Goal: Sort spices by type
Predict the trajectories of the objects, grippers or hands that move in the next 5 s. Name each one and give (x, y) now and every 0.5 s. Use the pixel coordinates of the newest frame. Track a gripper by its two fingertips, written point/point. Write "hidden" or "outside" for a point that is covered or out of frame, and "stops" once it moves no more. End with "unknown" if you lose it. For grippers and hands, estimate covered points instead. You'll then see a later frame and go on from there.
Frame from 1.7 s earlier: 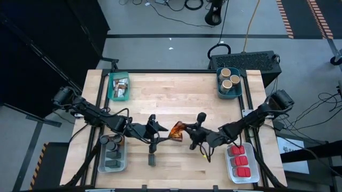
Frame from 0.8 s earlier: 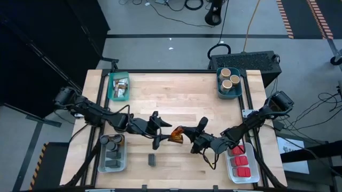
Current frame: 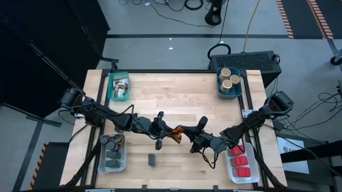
orange spice packet: (177, 134) (160, 115) (143, 95) hidden hidden hidden hidden hidden hidden (115, 93) (114, 93)
robot's left gripper: (176, 133)/(176, 134) (172, 126)/(172, 127) (147, 98)/(148, 98) (121, 87)/(122, 87) (114, 85)/(115, 86) (113, 86)/(114, 86) (116, 85)/(117, 86) (118, 87)/(123, 90) (117, 87)/(123, 91) (119, 85)/(123, 89) (122, 89)/(122, 89)
robot's right gripper: (181, 128)/(181, 127) (184, 123)/(187, 118) (188, 119)/(192, 114) (188, 119)/(192, 113) stops

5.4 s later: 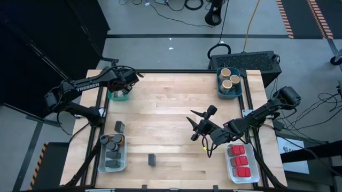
robot's left gripper: (116, 78)/(116, 78) (116, 78)/(119, 81) (121, 86)/(124, 89) (133, 99)/(136, 103) (144, 132)/(147, 136) (148, 150)/(151, 153) (146, 158)/(149, 160) (146, 161)/(149, 163) (147, 157)/(153, 160) (145, 155)/(153, 159) (147, 157)/(155, 161)
robot's right gripper: (187, 116)/(190, 111) (187, 116)/(191, 111) (187, 116)/(191, 111) (187, 116)/(190, 111) (192, 114)/(196, 108) (193, 125)/(195, 119) (196, 129)/(198, 122) (199, 130)/(200, 123) stops

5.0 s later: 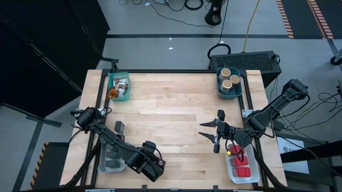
robot's left gripper: (147, 157)/(155, 161) (147, 157)/(155, 160) (151, 159)/(155, 161) (144, 157)/(148, 160) (131, 160)/(136, 163) (116, 154)/(121, 155) (114, 151)/(119, 152) (114, 150)/(119, 151) (115, 150)/(120, 151) (116, 150)/(121, 151) (112, 151)/(118, 152)

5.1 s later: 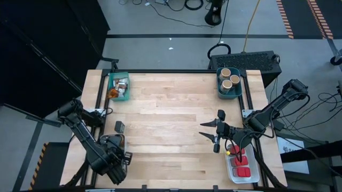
robot's left gripper: (112, 151)/(118, 152) (115, 150)/(120, 151) (115, 149)/(120, 151) (118, 148)/(122, 150) (116, 149)/(122, 150) (119, 147)/(124, 149) (117, 151)/(122, 153) (116, 152)/(121, 154) (116, 151)/(122, 153) stops

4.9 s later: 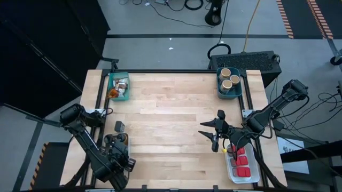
robot's left gripper: (118, 153)/(124, 155) (118, 152)/(124, 155) (118, 152)/(124, 155) (119, 152)/(124, 155) (118, 152)/(125, 155) (114, 151)/(122, 155) (118, 154)/(124, 161) (129, 149)/(134, 158) (140, 130)/(140, 131) (129, 123)/(129, 123) (126, 127)/(126, 127)

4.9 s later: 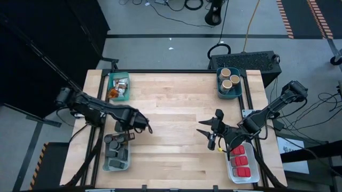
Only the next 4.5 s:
robot's left gripper: (127, 126)/(127, 126) (125, 131)/(125, 131) (125, 135)/(125, 135) (119, 130)/(119, 130) (118, 129)/(118, 129) (118, 129)/(118, 129) (118, 128)/(118, 128) (120, 128)/(120, 128) (123, 125)/(123, 125) (117, 122)/(117, 122)

